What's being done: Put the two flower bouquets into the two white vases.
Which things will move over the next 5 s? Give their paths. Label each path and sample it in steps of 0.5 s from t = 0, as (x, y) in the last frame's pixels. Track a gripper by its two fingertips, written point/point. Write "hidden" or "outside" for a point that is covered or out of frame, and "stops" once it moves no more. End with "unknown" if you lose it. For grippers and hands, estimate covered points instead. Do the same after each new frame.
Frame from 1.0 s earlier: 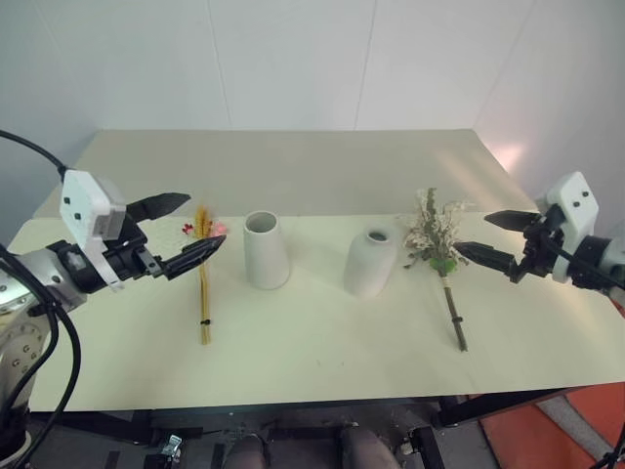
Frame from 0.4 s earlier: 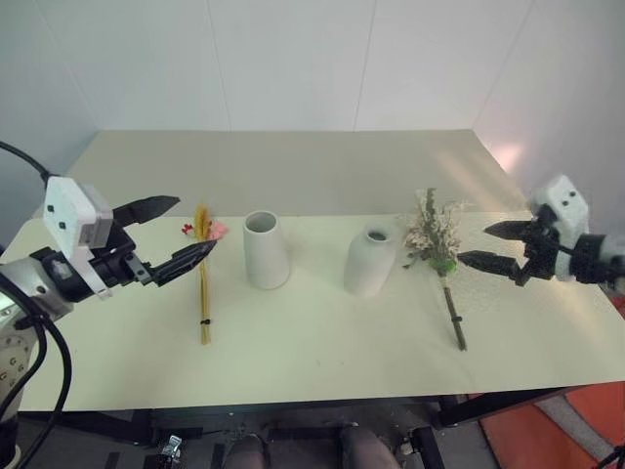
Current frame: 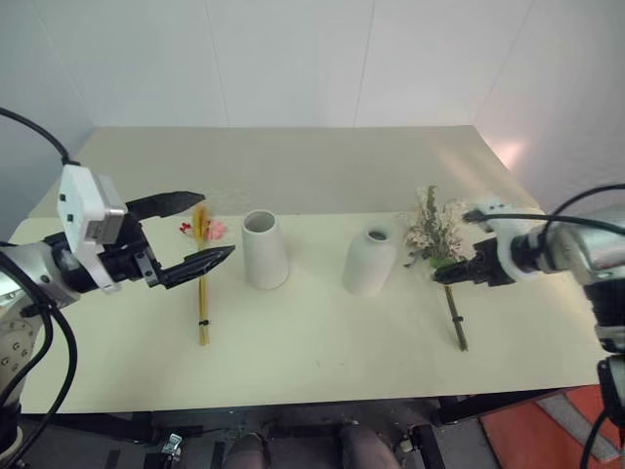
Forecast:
pink rose bouquet with greenery: (439, 256) (437, 254) (461, 188) (464, 69) (438, 78) (431, 78) (412, 105) (408, 142) (402, 162) (411, 168) (421, 170)
left gripper: (206, 197)/(236, 246) (208, 207)/(236, 257) (203, 206)/(233, 255) (212, 192)/(238, 237) (219, 192)/(241, 240) (222, 196)/(243, 242) (225, 199)/(245, 244) (224, 199)/(244, 245) (203, 205)/(228, 245) (160, 253)/(195, 276) (203, 278)/(210, 282)
right gripper: (446, 267)/(432, 278) (438, 281)/(432, 289) (456, 232)/(449, 236) (431, 111)/(424, 114) (400, 132)/(393, 136) (391, 129)/(384, 134) (379, 168)/(371, 173) (384, 200)/(359, 207) (401, 226)/(371, 252) (427, 234)/(409, 275) (443, 243)/(443, 295)

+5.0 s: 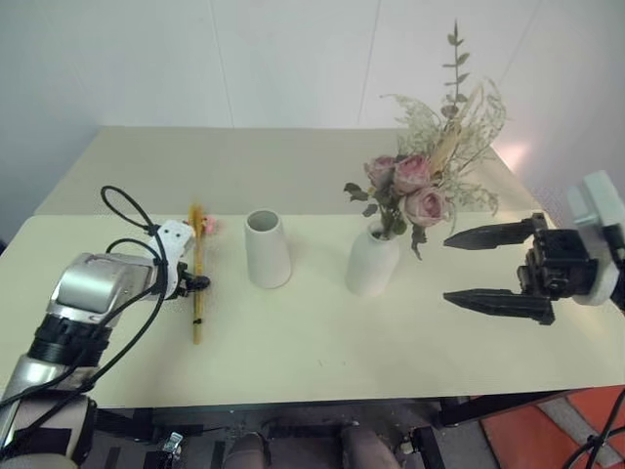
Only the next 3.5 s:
yellow wheat and flower bouquet: (198, 268) (200, 190) (201, 113) (219, 55) (257, 79) (283, 115) (276, 166) (283, 166)
left gripper: (203, 278)/(210, 282) (203, 199)/(209, 201) (202, 119)/(209, 120) (221, 64)/(228, 65) (255, 110)/(261, 111) (275, 157)/(281, 159) (231, 190)/(260, 217) (182, 219)/(210, 264)
right gripper: (443, 243)/(443, 295) (442, 245)/(436, 293) (440, 247)/(429, 291) (440, 248)/(424, 289) (447, 248)/(427, 289) (450, 246)/(429, 287) (453, 241)/(430, 281) (457, 235)/(436, 270)

